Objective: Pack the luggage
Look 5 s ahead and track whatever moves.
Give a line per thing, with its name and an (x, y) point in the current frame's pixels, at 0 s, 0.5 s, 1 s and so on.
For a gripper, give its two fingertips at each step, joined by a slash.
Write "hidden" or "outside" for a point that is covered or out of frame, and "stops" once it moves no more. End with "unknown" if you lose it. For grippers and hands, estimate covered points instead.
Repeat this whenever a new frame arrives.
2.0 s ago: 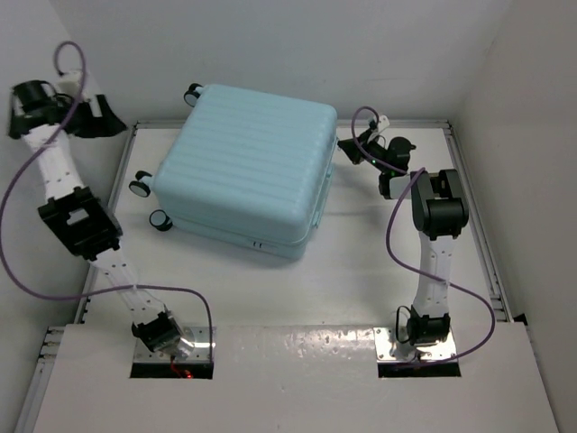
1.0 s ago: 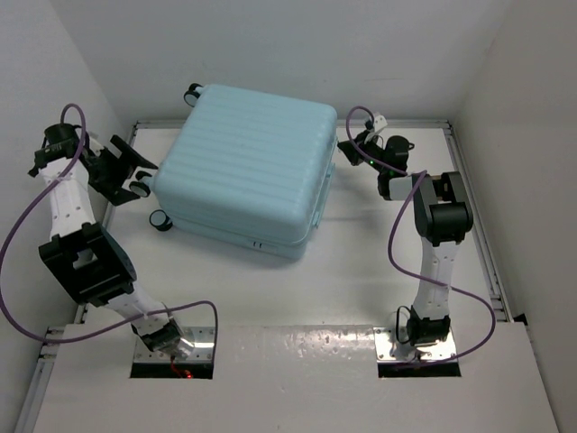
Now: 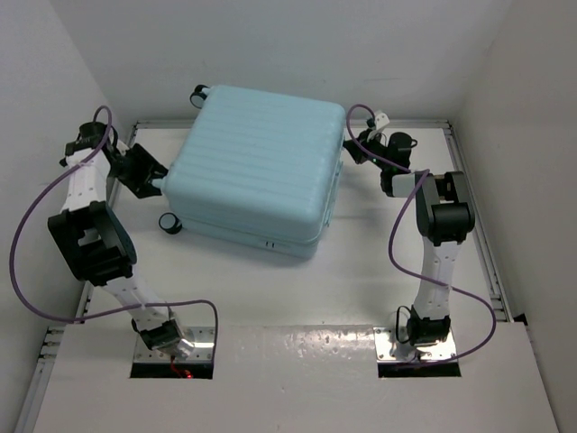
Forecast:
light blue hard-shell suitcase: (255, 170) (240, 162) (230, 160) (225, 159) (216, 159) stops
robot's left gripper: (162, 189)/(173, 173) (145, 157)/(157, 138) (142, 164)/(152, 137) (138, 170)/(142, 143) (120, 158)/(124, 131) (107, 151)/(113, 124) (129, 138)/(134, 119) (130, 142)/(134, 124) (129, 145)/(132, 123) (126, 143)/(126, 131) (122, 144)/(124, 131)
robot's right gripper: (344, 142)/(344, 142) (335, 148)/(335, 148) (325, 151)/(325, 151) (322, 152)/(322, 152) (312, 158)/(312, 158) (312, 158)/(312, 158) (312, 158)/(312, 158) (312, 158)/(312, 158) stops

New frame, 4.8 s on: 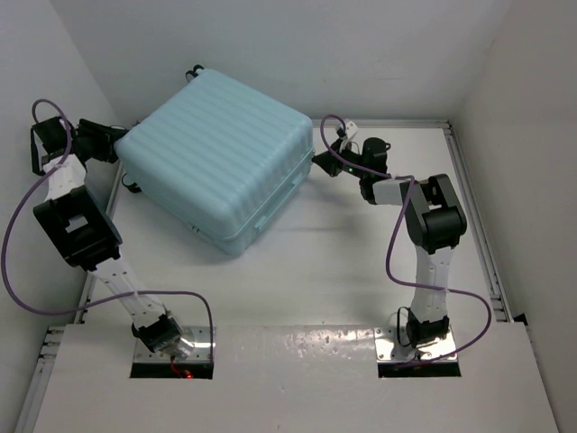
light blue hard-shell suitcase: (215, 159) (208, 151) (207, 146) (206, 146) (200, 152) (156, 175) (152, 179) stops
robot's left gripper: (124, 144)/(125, 132) (117, 139)/(121, 126) (117, 138)/(123, 126) (112, 134)/(127, 118) (71, 144)/(92, 125) (176, 158)/(194, 174) (155, 167)/(178, 181) stops
robot's right gripper: (313, 158)/(313, 158) (311, 138)/(311, 138) (311, 125)/(311, 125) (300, 140)/(308, 137) (296, 142)/(303, 141) (272, 203)/(275, 198) (281, 198)/(285, 193) (250, 225)/(251, 219) (237, 218)/(237, 212) (233, 222)/(233, 218) (232, 218)/(233, 214)

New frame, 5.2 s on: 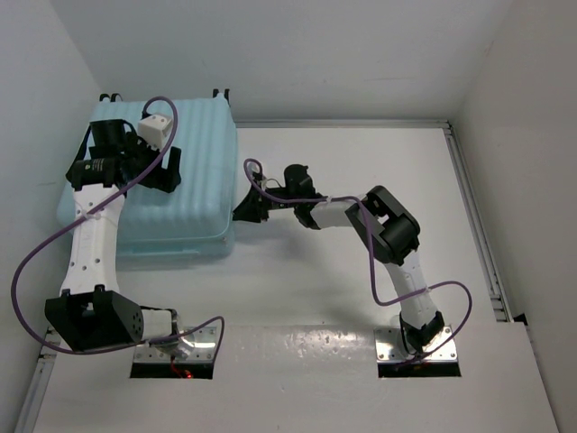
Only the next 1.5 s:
robot's left gripper: (154, 169)/(180, 179) (156, 169)/(181, 177) (162, 165)/(188, 173) (154, 183)/(186, 187)
robot's right gripper: (233, 216)/(233, 213) (237, 221)/(237, 221) (224, 299)/(221, 292) (261, 240)/(264, 234)

